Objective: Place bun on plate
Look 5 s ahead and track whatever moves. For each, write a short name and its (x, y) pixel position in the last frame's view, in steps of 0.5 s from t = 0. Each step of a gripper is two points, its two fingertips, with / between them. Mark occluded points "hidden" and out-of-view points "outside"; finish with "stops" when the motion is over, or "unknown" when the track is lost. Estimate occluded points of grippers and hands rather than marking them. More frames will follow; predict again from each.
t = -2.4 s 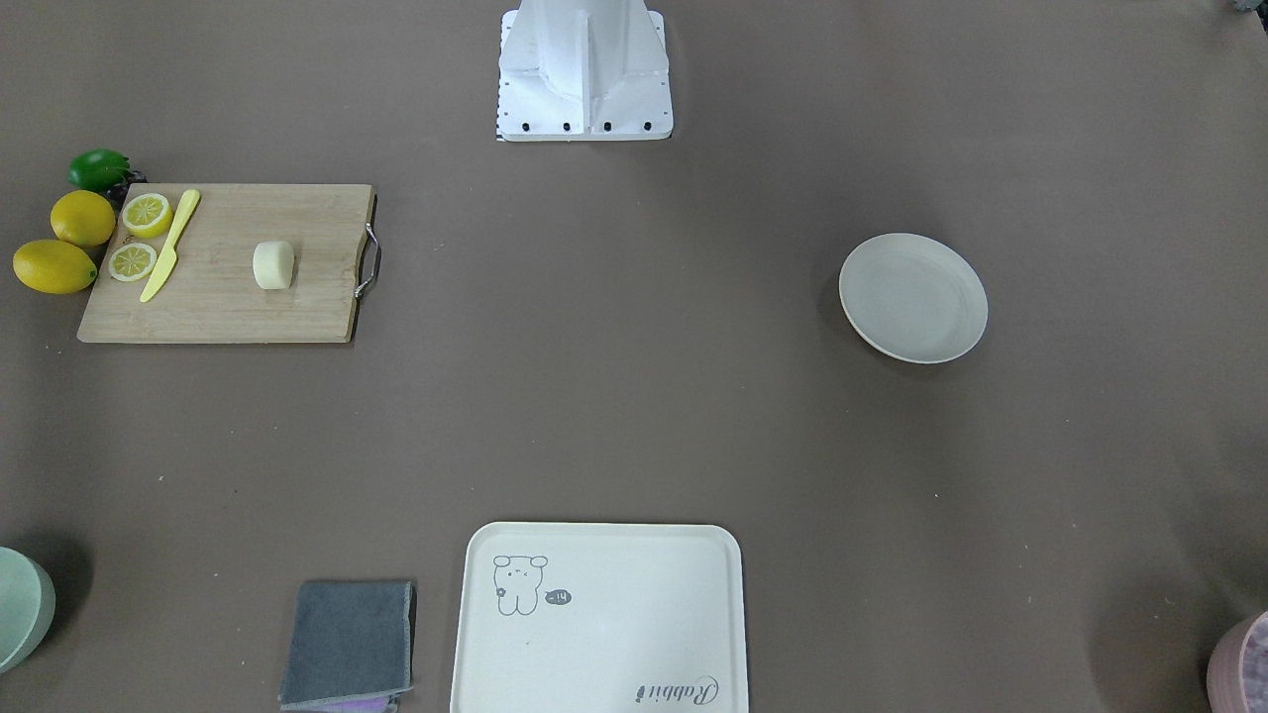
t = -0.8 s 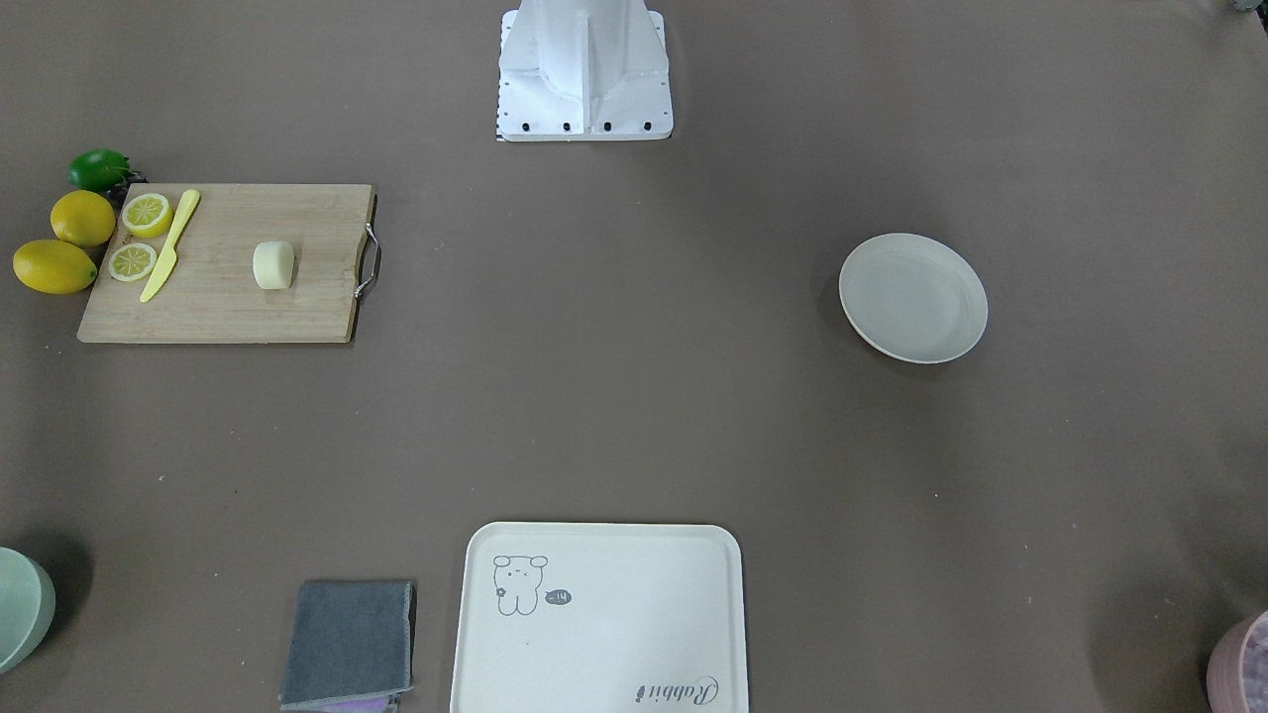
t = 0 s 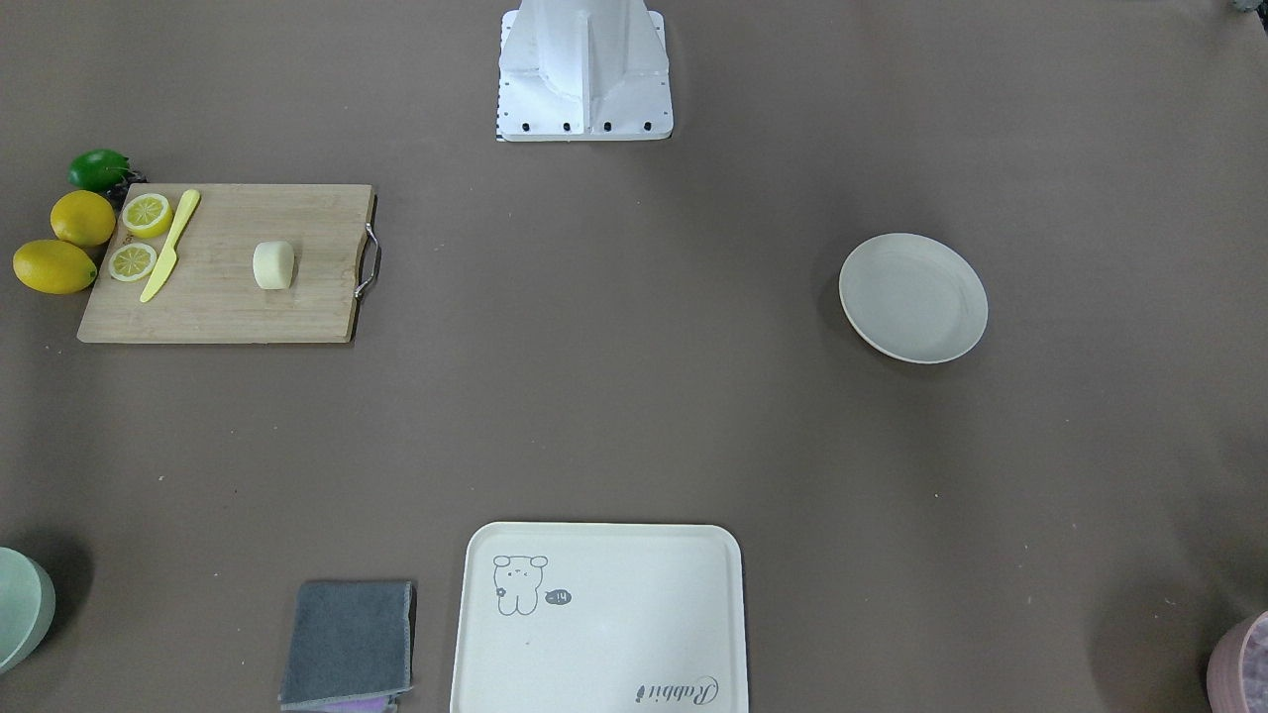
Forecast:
robot's left gripper: outside outside outside outside/(1245, 290) (1224, 336)/(1148, 299) (1135, 341)/(1067, 302) (1077, 339)/(1018, 301) (1023, 343)/(968, 303) (1001, 354)/(951, 317) (996, 362)/(948, 326) (988, 363)/(948, 334)

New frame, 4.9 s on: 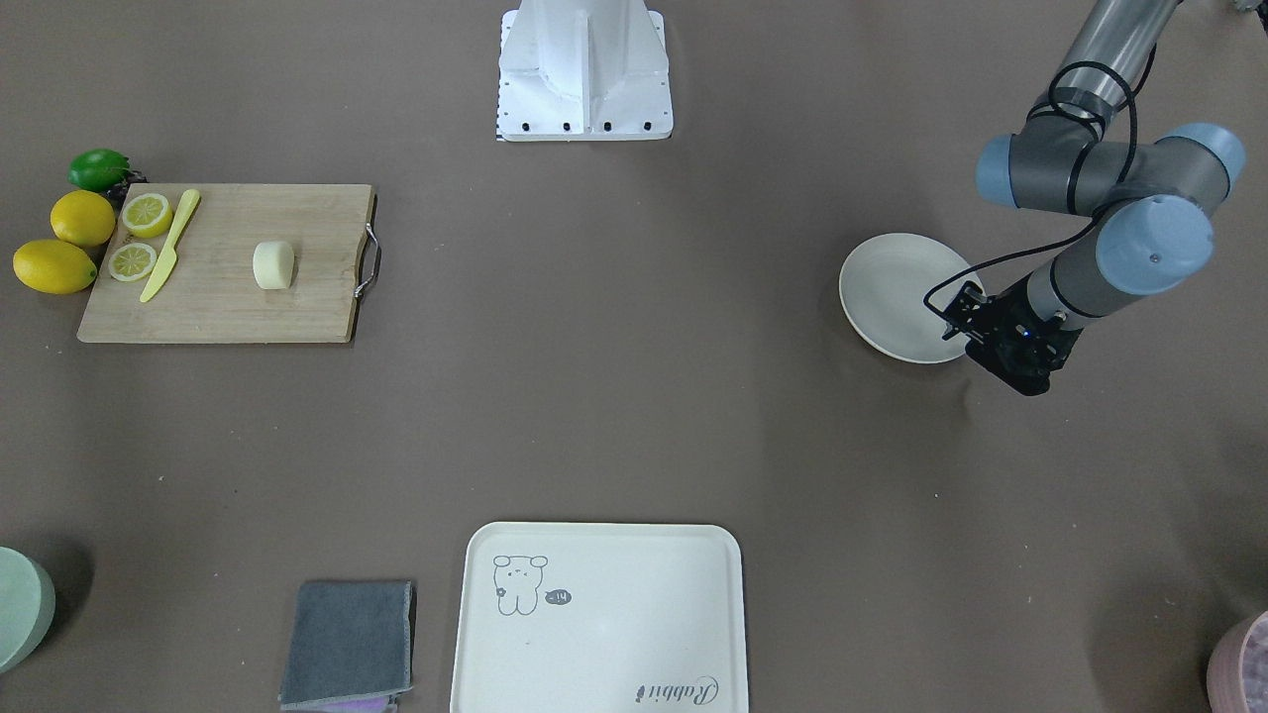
round white plate: (913, 297) (901, 316) (888, 335) (829, 338) (719, 324) (609, 310) (599, 312) stops
robot's left gripper: (991, 364)/(947, 333) (970, 353)/(966, 350) (974, 365)/(972, 363) (917, 381)/(914, 380) (775, 356)/(772, 355) (687, 326)/(684, 325) (663, 313)/(659, 311) (699, 334)/(647, 309) (852, 377)/(776, 341) (1057, 429)/(973, 387) (1139, 448)/(1048, 407)
robot's right gripper: outside outside outside outside outside outside outside outside outside (110, 350)/(16, 365) (218, 309)/(134, 321)

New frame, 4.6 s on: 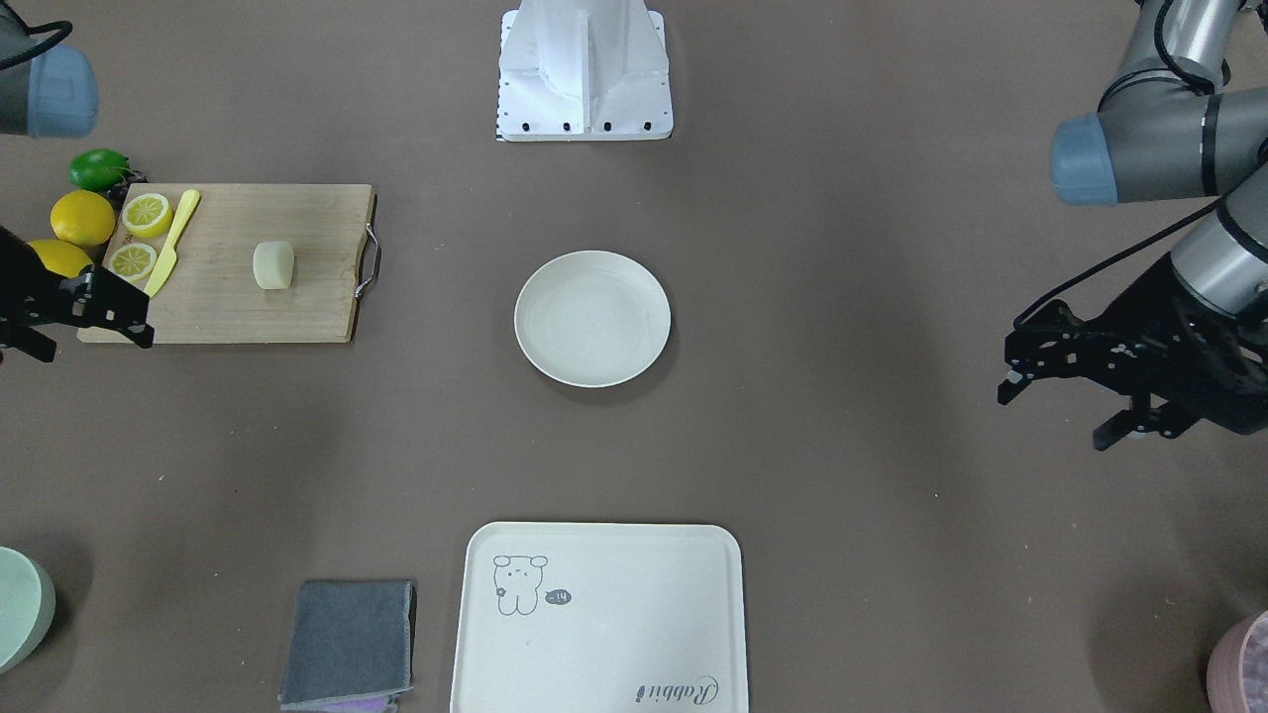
pale steamed bun: (273, 263) (273, 263) (273, 263) (273, 263) (273, 263) (273, 263) (277, 269) (281, 277) (303, 286) (413, 307) (524, 328)
robot's left gripper: (1088, 439)/(1001, 397) (1150, 441)/(1058, 401) (1186, 426)/(1090, 389) (1194, 410)/(1098, 375) (1202, 414)/(1103, 380) (1203, 413)/(1105, 380) (1206, 397)/(1108, 365) (1212, 378)/(1115, 347) (1205, 386)/(1110, 356) (1216, 401)/(1119, 371) (1252, 401)/(1152, 372)
robot's right gripper: (144, 341)/(53, 354) (240, 299)/(158, 310) (294, 263)/(219, 274) (297, 253)/(224, 263) (298, 251)/(226, 261) (300, 250)/(230, 259) (297, 255)/(246, 262) (283, 258)/(271, 261) (318, 284)/(307, 287) (433, 301)/(424, 305) (548, 328)/(541, 332)

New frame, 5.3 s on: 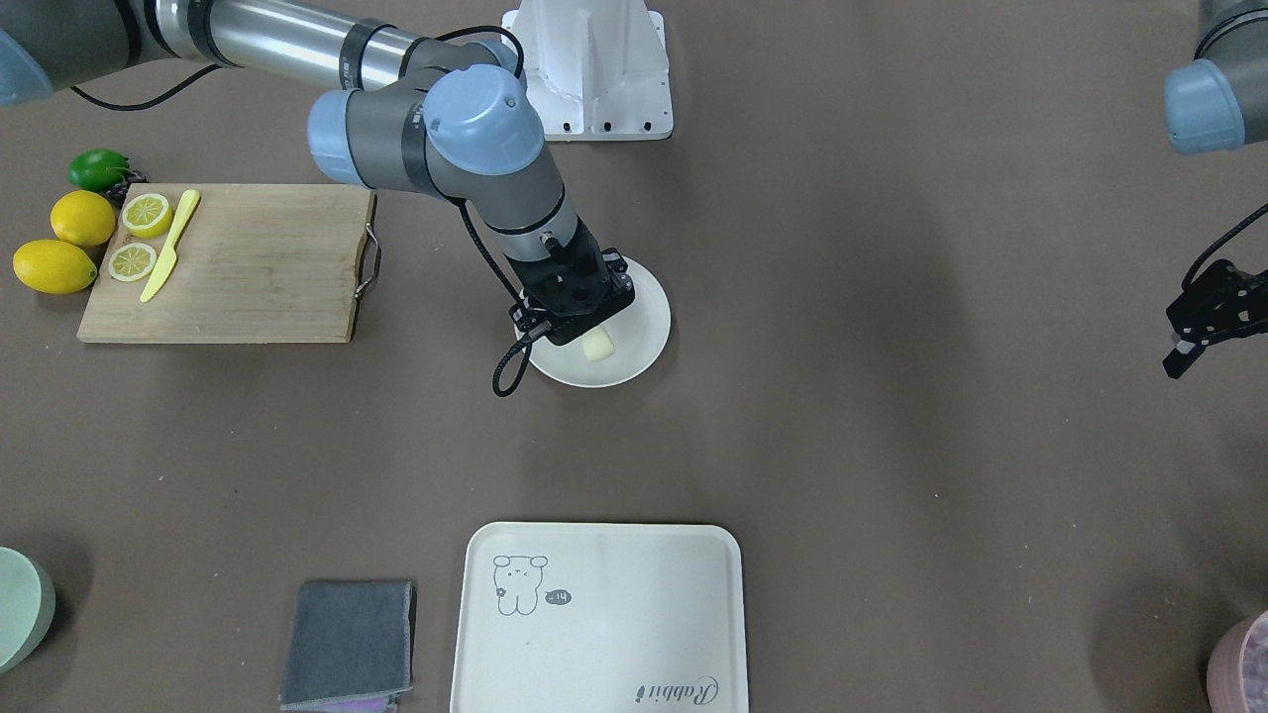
robot's left gripper: outside/(1175, 373) outside/(1221, 377) outside/(1247, 380) outside outside outside outside outside outside outside outside
robot's right gripper: (593, 330)/(586, 334) (620, 307)/(602, 319) (625, 270)/(567, 311) (614, 271)/(553, 313) (484, 365)/(401, 401) (221, 444)/(112, 479) (9, 461)/outside outside outside outside outside

